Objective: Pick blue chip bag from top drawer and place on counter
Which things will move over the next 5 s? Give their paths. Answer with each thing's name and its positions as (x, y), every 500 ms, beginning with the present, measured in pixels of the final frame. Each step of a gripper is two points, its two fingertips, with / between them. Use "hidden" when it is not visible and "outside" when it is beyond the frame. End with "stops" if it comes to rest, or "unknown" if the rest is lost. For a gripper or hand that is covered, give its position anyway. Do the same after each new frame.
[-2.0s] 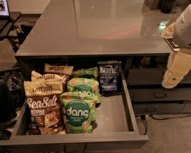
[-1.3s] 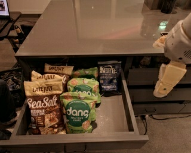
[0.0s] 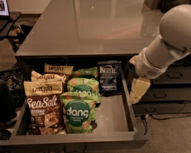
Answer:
robot gripper: (132, 102)/(130, 61) (120, 102)/(120, 66) (116, 102)/(116, 68) (113, 101)/(114, 68) (107, 96)/(112, 65) (104, 92)/(110, 63) (103, 89)/(110, 62) (103, 87)/(110, 61) (103, 86)/(110, 62) (103, 86)/(107, 68) (101, 81)/(104, 75)

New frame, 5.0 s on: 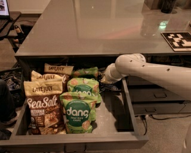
robot gripper: (101, 81)/(104, 75) (101, 82)/(102, 77) (101, 82)/(102, 77) (100, 82)/(102, 77) (100, 82)/(101, 77) (100, 89)/(103, 70) (101, 95)/(105, 65) (102, 95)/(105, 65) (102, 95)/(104, 65) (103, 96)/(104, 67) (102, 94)/(104, 71)

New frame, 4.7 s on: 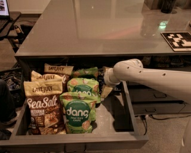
blue chip bag: (109, 80) (109, 79) (108, 79) (108, 78) (108, 77) (109, 76) (110, 75) (113, 75) (115, 75) (116, 75) (118, 75)
robot gripper: (103, 97)/(104, 68) (102, 92)/(104, 73) (101, 88)/(104, 76) (101, 86)/(103, 78) (102, 85)/(103, 78) (103, 83)/(105, 76) (108, 80)/(109, 75) (112, 80)/(113, 75) (114, 78)/(115, 73) (116, 75)/(117, 70) (118, 73)/(119, 69)

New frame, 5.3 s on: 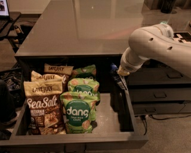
blue chip bag: (119, 76) (122, 76) (125, 75) (129, 70) (133, 64) (129, 56) (125, 46) (122, 43) (118, 36) (110, 28) (101, 25)
robot gripper: (119, 73)/(120, 69) (122, 73)/(123, 69) (126, 72)/(127, 68) (129, 68)/(130, 63) (133, 62)/(134, 58) (129, 56)/(130, 52) (125, 48)/(126, 44) (122, 46)/(123, 42) (118, 37)/(119, 33) (110, 30)/(111, 26) (102, 27)/(103, 23)

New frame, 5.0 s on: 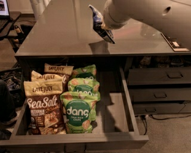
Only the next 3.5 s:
blue chip bag: (101, 25) (90, 32) (79, 37) (72, 37) (71, 36) (70, 36) (70, 36) (67, 42)
robot gripper: (102, 27)/(103, 23) (91, 33)/(92, 29) (81, 38)/(81, 34) (75, 39)/(75, 35) (73, 39)/(74, 35) (72, 39)/(73, 34) (72, 39)/(73, 34) (74, 46)/(72, 27)

